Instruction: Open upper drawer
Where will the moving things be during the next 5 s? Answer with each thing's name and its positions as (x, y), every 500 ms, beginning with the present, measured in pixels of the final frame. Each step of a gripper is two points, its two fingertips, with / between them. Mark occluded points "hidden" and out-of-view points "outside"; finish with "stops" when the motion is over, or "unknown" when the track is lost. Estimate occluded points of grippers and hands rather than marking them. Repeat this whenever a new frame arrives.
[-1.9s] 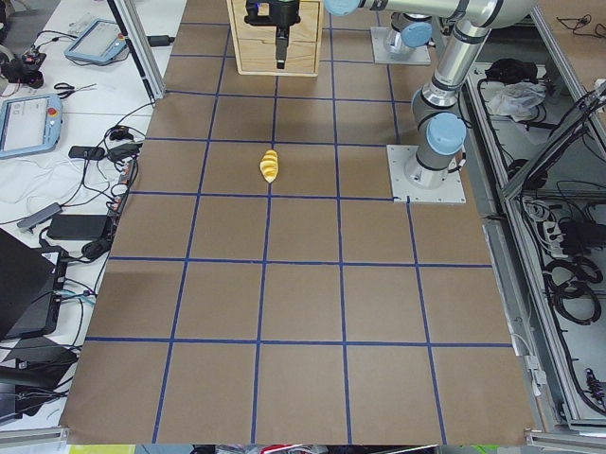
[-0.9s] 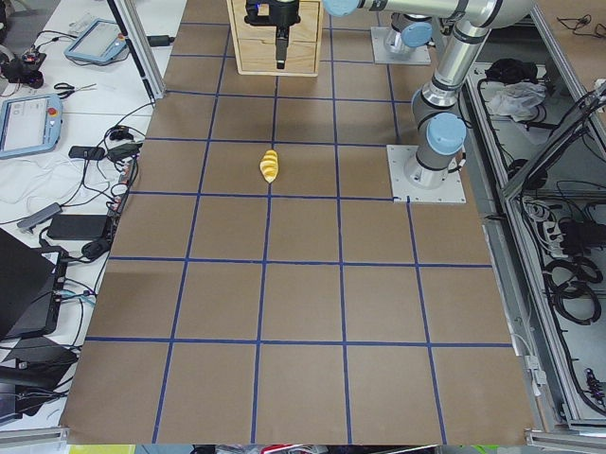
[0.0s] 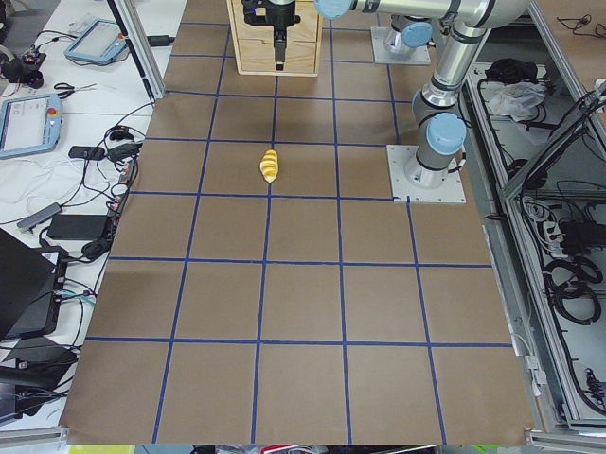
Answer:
black robot gripper: (279, 70)/(279, 64) (278, 59)/(278, 53) (276, 47)/(276, 42) (275, 36)/(275, 31) (273, 40)/(273, 35) (273, 43)/(273, 39) (273, 46)/(273, 41) (273, 48)/(273, 43) (273, 50)/(273, 45) (273, 53)/(273, 48) (271, 56)/(271, 51)

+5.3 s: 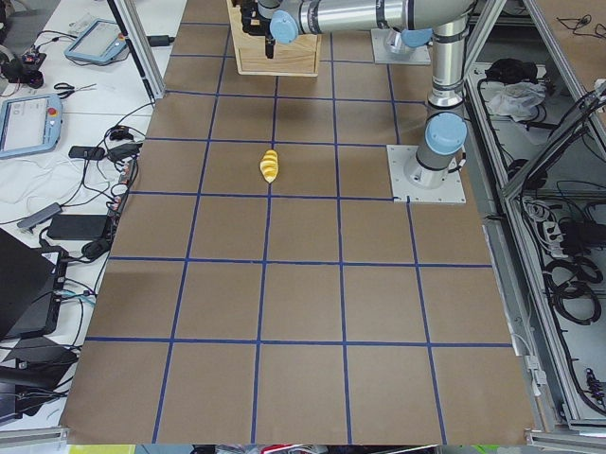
wooden upper drawer with black handle: (275, 17) (275, 23) (274, 27) (274, 31) (274, 35) (274, 38) (274, 42) stops
black robot gripper: (270, 58)/(270, 53) (271, 63)/(271, 59) (271, 68)/(271, 63) (271, 71)/(271, 66) (271, 75)/(271, 70) (272, 78)/(272, 73) (273, 80)/(273, 76) (272, 78)/(272, 73) (272, 76)/(272, 70) (277, 65)/(277, 60) (282, 54)/(282, 48)

